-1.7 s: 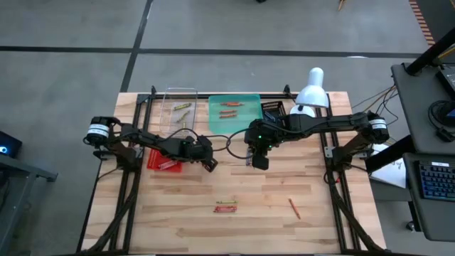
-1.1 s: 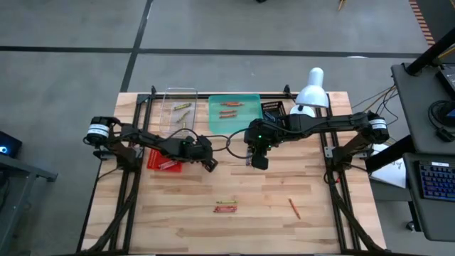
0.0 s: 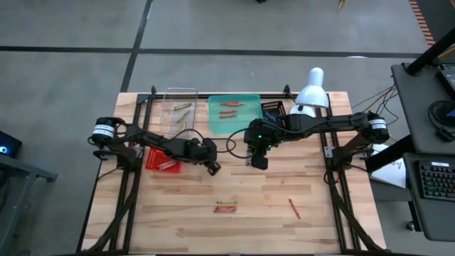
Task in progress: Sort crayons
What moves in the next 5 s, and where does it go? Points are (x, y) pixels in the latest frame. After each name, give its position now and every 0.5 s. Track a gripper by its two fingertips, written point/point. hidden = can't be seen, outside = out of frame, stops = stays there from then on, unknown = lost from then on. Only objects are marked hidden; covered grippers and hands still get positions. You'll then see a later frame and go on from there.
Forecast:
robot's left gripper: (213, 157)/(213, 157) (202, 157)/(202, 157) (196, 153)/(198, 155) (192, 151)/(196, 154) (193, 152)/(196, 155) (197, 155)/(197, 155) (200, 157)/(200, 157) (171, 157)/(171, 157) (157, 158)/(157, 158) (157, 156)/(158, 159) (166, 150)/(167, 153)

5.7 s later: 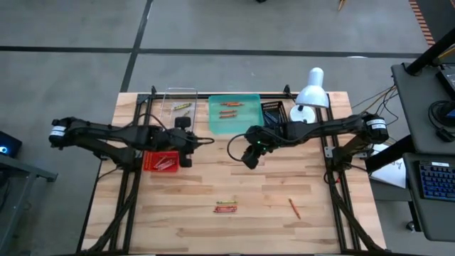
robot's left gripper: (202, 139)/(202, 143) (200, 124)/(200, 127) (203, 115)/(204, 118) (204, 117)/(205, 120) (204, 117)/(205, 120) (204, 117)/(205, 120) (204, 117)/(205, 120) (204, 117)/(205, 120) (204, 117)/(205, 120) (205, 118)/(205, 121) (211, 127)/(211, 130)
robot's right gripper: (245, 153)/(246, 151) (255, 159)/(258, 158) (257, 162)/(259, 161) (253, 161)/(256, 160) (253, 162)/(258, 159) (254, 162)/(259, 159) (254, 163)/(258, 160) (255, 164)/(259, 161) (257, 164)/(262, 160) (261, 163)/(263, 161) (267, 157)/(268, 157)

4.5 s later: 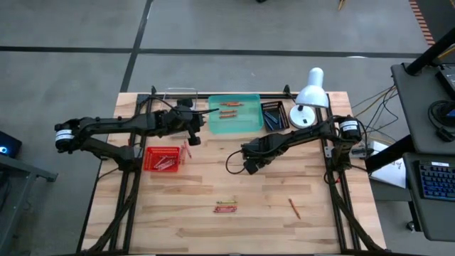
yellow-green crayon: hidden hidden (252, 142) (250, 140) (250, 140) (250, 140) (250, 141) (233, 149) (226, 146) stops
robot's left gripper: (205, 118)/(205, 121) (211, 127)/(211, 130) (207, 142)/(206, 144) (208, 162)/(208, 162) (214, 164)/(214, 164) (222, 163)/(222, 163) (224, 159)/(224, 159) (217, 145)/(217, 145) (209, 137)/(209, 137) (221, 139)/(220, 145) (227, 143)/(225, 150)
robot's right gripper: (261, 163)/(263, 161) (267, 157)/(268, 157) (254, 147)/(254, 147) (252, 146)/(252, 146) (252, 146)/(252, 146) (252, 146)/(252, 146) (252, 146)/(252, 146) (235, 151)/(235, 151) (226, 147)/(226, 147) stops

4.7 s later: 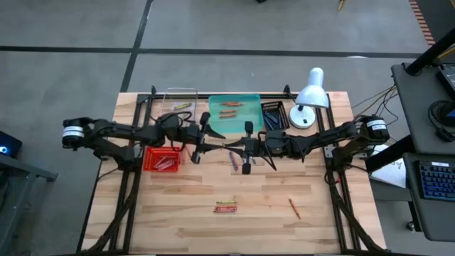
yellow-green crayon: (225, 146) (224, 144) (223, 143) (212, 124) hidden hidden hidden hidden hidden hidden hidden
robot's left gripper: (225, 139)/(224, 146) (226, 145)/(225, 148) (225, 146)/(225, 146) (203, 115)/(203, 115) (176, 100)/(177, 100) (176, 102)/(176, 102) (175, 98)/(177, 101) (188, 98)/(189, 100) (195, 109)/(196, 111) stops
robot's right gripper: (224, 147)/(224, 146) (224, 146)/(224, 146) (224, 147)/(225, 143) (228, 139)/(229, 136) (229, 140)/(230, 137) (229, 140)/(230, 137) (229, 140)/(230, 137) (232, 139)/(233, 136) (230, 142)/(232, 139) (234, 144)/(236, 141) (248, 147)/(250, 145)

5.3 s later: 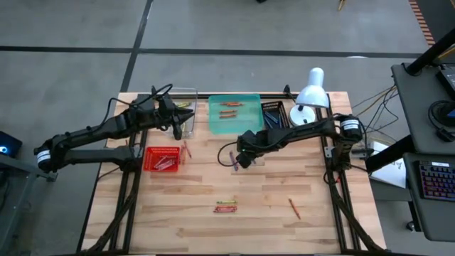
blue crayon: (251, 156) hidden hidden hidden hidden hidden hidden (272, 118) stops
robot's left gripper: (193, 111)/(194, 113) (193, 111)/(194, 113) (193, 111)/(194, 113) (193, 111)/(194, 113) (193, 111)/(194, 113) (193, 111)/(194, 113) (193, 111)/(194, 113) (193, 111)/(194, 113) (193, 111)/(194, 113) (197, 122)/(198, 124) (205, 141)/(205, 143)
robot's right gripper: (248, 152)/(250, 150) (249, 155)/(252, 153) (250, 154)/(251, 154) (241, 147)/(241, 147) (230, 133)/(231, 133) (259, 109)/(259, 109) (276, 106)/(277, 106) (275, 111)/(276, 110) (274, 112)/(276, 110) (266, 107)/(269, 105) (258, 114)/(260, 112)

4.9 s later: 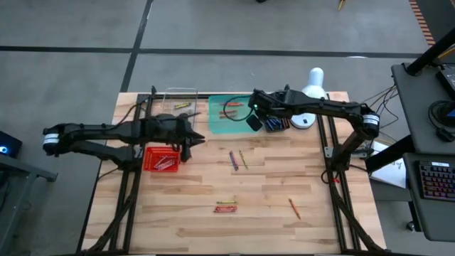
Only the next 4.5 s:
robot's left gripper: (204, 138)/(205, 141) (198, 151)/(198, 153) (190, 151)/(189, 153) (189, 149)/(188, 153) (190, 149)/(188, 153) (189, 150)/(187, 154) (190, 150)/(188, 155) stops
robot's right gripper: (260, 112)/(262, 110) (256, 119)/(258, 116) (256, 119)/(258, 116) (256, 119)/(258, 117) (255, 121)/(257, 118) stops

